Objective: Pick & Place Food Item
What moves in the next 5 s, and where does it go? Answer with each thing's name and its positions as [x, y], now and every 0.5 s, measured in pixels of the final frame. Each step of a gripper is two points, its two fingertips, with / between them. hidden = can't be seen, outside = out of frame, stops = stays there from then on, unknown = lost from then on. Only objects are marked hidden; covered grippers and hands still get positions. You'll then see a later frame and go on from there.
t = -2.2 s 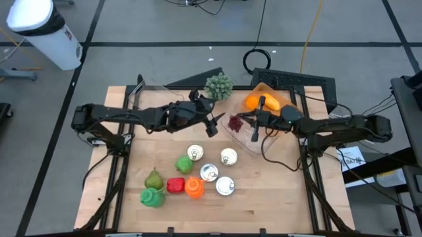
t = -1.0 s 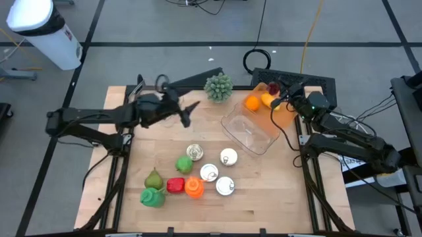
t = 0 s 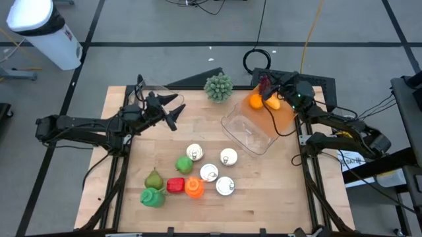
purple grape bunch: [264, 86] [263, 92] [261, 95] [261, 96] [262, 99] stops
robot's left gripper: [178, 94]/[186, 104] [179, 95]/[186, 104] [179, 95]/[186, 104] [179, 95]/[186, 104] [179, 95]/[186, 105] [179, 95]/[186, 105] [179, 96]/[186, 105] [179, 96]/[186, 105] [179, 96]/[186, 106] [181, 99]/[187, 108] [187, 131]/[191, 143]
robot's right gripper: [267, 74]/[267, 74] [263, 82]/[263, 82] [266, 86]/[266, 86] [263, 88]/[263, 88] [260, 88]/[265, 85] [254, 100]/[260, 92] [275, 103]/[282, 99] [281, 111]/[284, 110] [276, 102]/[277, 101] [269, 91]/[269, 90] [259, 100]/[259, 99]

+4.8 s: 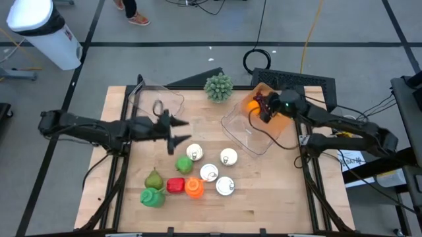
green apple: [184, 164] [184, 164] [184, 164] [185, 164] [184, 163] [184, 162] hidden hidden [175, 130] [175, 130] hidden
robot's left gripper: [190, 124]/[192, 137] [179, 145]/[184, 157] [175, 158]/[181, 168] [180, 159]/[187, 169] [178, 161]/[185, 170] [170, 156]/[178, 165] [172, 158]/[180, 167] [174, 147]/[183, 156] [178, 146]/[184, 157] [174, 140]/[180, 152] [170, 127]/[176, 139]
robot's right gripper: [261, 98]/[261, 98] [258, 96]/[258, 95] [253, 101]/[259, 94] [252, 103]/[260, 93] [252, 103]/[260, 94] stops

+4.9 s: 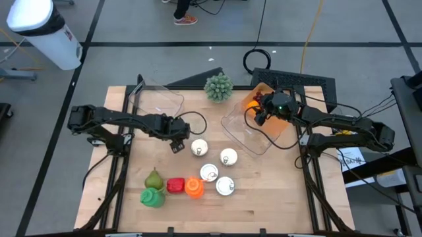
green apple: hidden hidden hidden [183, 120] hidden hidden hidden [199, 129] [206, 122] [202, 122] [202, 121]
robot's left gripper: [171, 129]/[177, 140] [170, 121]/[178, 134] [171, 121]/[179, 133] [177, 123]/[184, 134] [186, 109]/[194, 122] [187, 117]/[194, 129] [188, 128]/[195, 139] [187, 119]/[194, 132] [199, 118]/[207, 129] [201, 107]/[208, 119] [197, 107]/[207, 116]

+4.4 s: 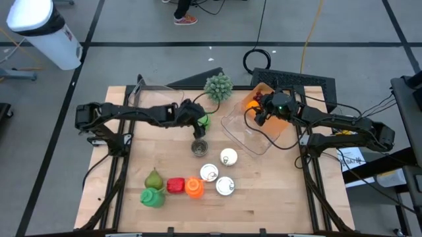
green apple: [202, 122] [202, 121] [202, 121] [202, 120] [204, 121] [202, 121] [212, 111] [216, 112] [218, 114] [220, 117] [220, 120]
robot's left gripper: [202, 111]/[208, 124] [197, 105]/[206, 115] [200, 113]/[210, 120] [198, 111]/[209, 120] [199, 116]/[209, 124] [200, 116]/[207, 125] [210, 102]/[217, 112] [219, 104]/[223, 115] [220, 110]/[222, 122] [220, 111]/[222, 123] [223, 118]/[223, 129]
robot's right gripper: [252, 106]/[259, 97] [252, 106]/[259, 97] [252, 106]/[259, 97] [252, 106]/[259, 97] [252, 106]/[259, 97] [252, 106]/[259, 97] [251, 108]/[258, 98] [247, 119]/[250, 107] [234, 125]/[235, 110] [221, 126]/[225, 112] [218, 128]/[223, 114]

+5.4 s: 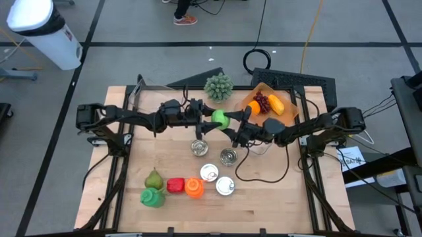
green apple: [221, 119] [238, 113] [256, 108] [274, 102] [269, 110] [266, 110] [278, 123] stops
robot's left gripper: [222, 115]/[222, 126] [211, 102]/[213, 113] [209, 100]/[212, 112] [208, 99]/[212, 111] [208, 100]/[212, 112] [208, 100]/[212, 112] [208, 101]/[212, 112] [207, 106]/[211, 116] [193, 140]/[197, 152] [177, 162]/[181, 174] [175, 173]/[176, 187]
robot's right gripper: [219, 126]/[223, 113] [221, 125]/[226, 113] [247, 102]/[256, 91] [268, 106]/[279, 99] [265, 115]/[274, 109] [262, 112]/[272, 105] [262, 110]/[273, 102] [259, 108]/[268, 99] stops

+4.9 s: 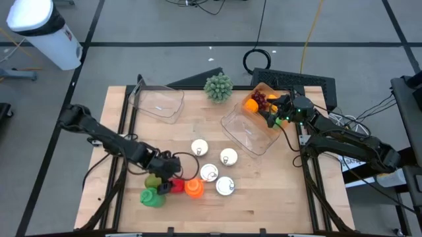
red bell pepper: [175, 185] [176, 187] [177, 188] [183, 179] [196, 152] [209, 126] [225, 121] stops
robot's left gripper: [175, 172]/[175, 187] [176, 180]/[177, 194] [176, 181]/[176, 195] [177, 172]/[177, 181] [177, 138]/[180, 147] [203, 118]/[206, 128] [222, 115]/[225, 125] [225, 117]/[227, 128] [225, 117]/[227, 128] [225, 118]/[227, 128] [224, 114]/[226, 124]
robot's right gripper: [258, 109]/[266, 100] [258, 109]/[266, 100] [258, 110]/[266, 100] [258, 110]/[266, 100] [258, 109]/[266, 100] [254, 116]/[259, 103] [248, 127]/[250, 111] [239, 128]/[242, 113] [232, 127]/[234, 115] [232, 126]/[233, 117] [233, 122]/[235, 113]

